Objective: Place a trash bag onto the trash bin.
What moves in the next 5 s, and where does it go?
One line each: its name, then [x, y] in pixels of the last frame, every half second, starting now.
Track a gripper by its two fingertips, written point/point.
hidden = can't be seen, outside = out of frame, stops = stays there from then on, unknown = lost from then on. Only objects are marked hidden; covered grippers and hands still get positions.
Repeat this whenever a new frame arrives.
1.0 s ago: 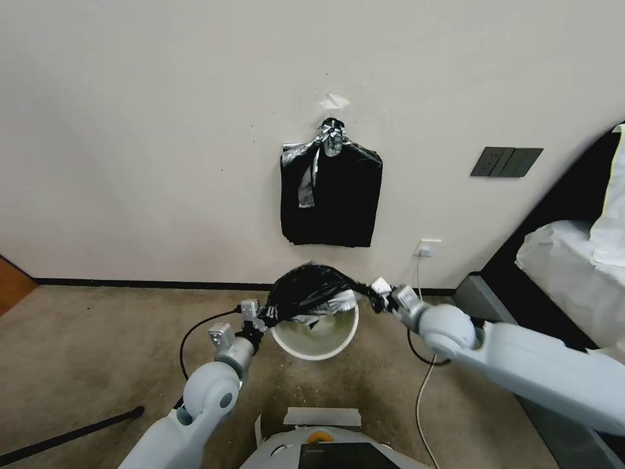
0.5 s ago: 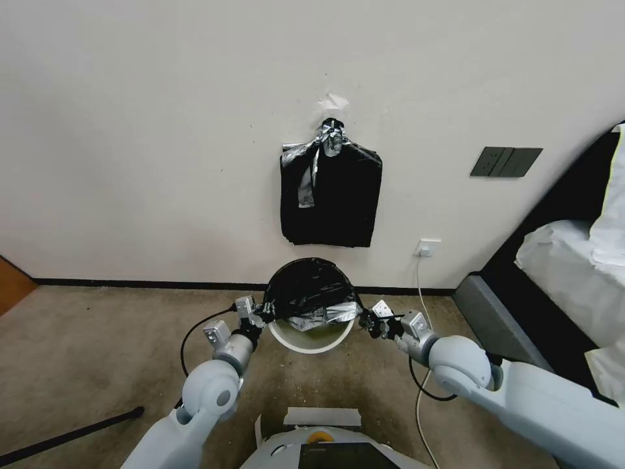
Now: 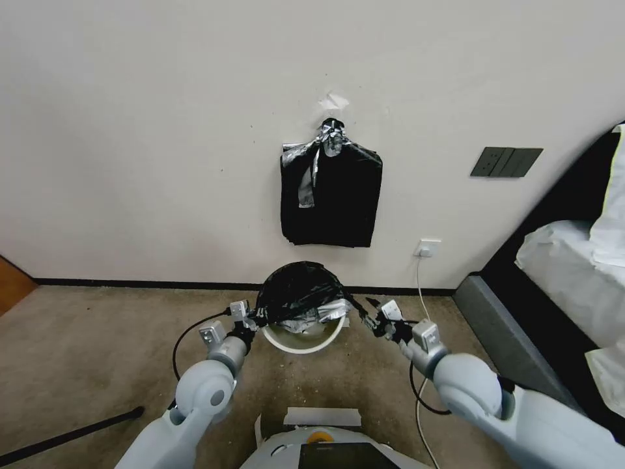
black trash bag: [304, 296] [300, 299] [310, 304] [314, 307] [313, 312] [313, 316] [314, 318] [315, 320] [318, 321] [321, 322] [324, 323]
round pale green trash bin: [303, 311] [299, 313] [308, 320] [311, 322] [311, 320] [312, 319] [313, 320] [314, 320] [318, 322] [321, 323] [324, 324]
robot's left gripper: [267, 301]/[267, 301] [265, 306]/[265, 305] [273, 308]/[274, 308] [277, 310]/[277, 310] [276, 310]/[277, 310] [278, 312]/[279, 312] [282, 318]/[282, 318] [278, 317]/[279, 316] [270, 309]/[271, 309] [285, 312]/[286, 312] [290, 314]/[291, 314]
robot's right gripper: [368, 300]/[355, 308] [358, 301]/[334, 331] [348, 308]/[334, 333] [338, 320]/[336, 325] [333, 335]/[333, 335] [324, 374]/[324, 374] [334, 370]/[334, 370] [343, 364]/[337, 379] [339, 354]/[322, 386] [335, 324]/[329, 329] [304, 324]/[304, 324]

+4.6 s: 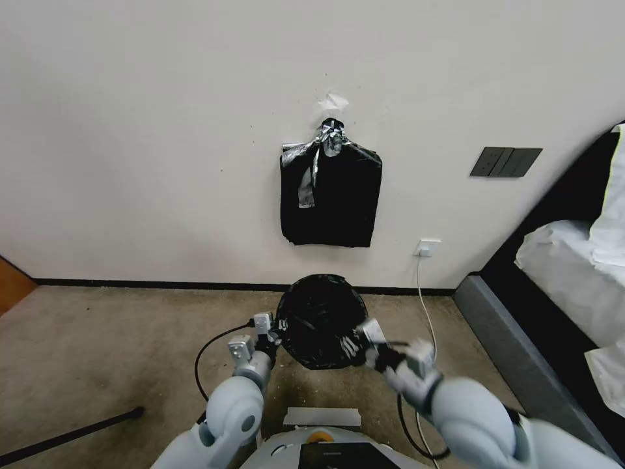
black trash bag: [321, 322] [324, 323] [327, 325] [329, 326] [330, 327] [332, 328] [335, 330] [338, 333] [338, 334] [334, 336] [325, 340]
round pale green trash bin: [321, 323] [324, 324] [327, 326] [329, 327] [330, 328] [332, 329] [335, 331] [337, 334] [338, 335] [333, 337] [324, 341]
robot's left gripper: [288, 312]/[288, 312] [290, 314]/[290, 314] [291, 314]/[291, 314] [292, 313]/[292, 313] [292, 314]/[293, 314] [293, 316]/[293, 316] [294, 318]/[295, 318] [295, 319]/[296, 319] [295, 321]/[295, 321] [293, 324]/[293, 324] [289, 336]/[289, 336]
robot's right gripper: [331, 320]/[328, 323] [304, 323]/[304, 323] [310, 327]/[310, 327] [312, 324]/[312, 324] [313, 321]/[313, 321] [315, 322]/[315, 322] [317, 322]/[317, 322] [318, 323]/[317, 323] [318, 325]/[318, 325] [321, 323]/[316, 325] [347, 332]/[325, 340]

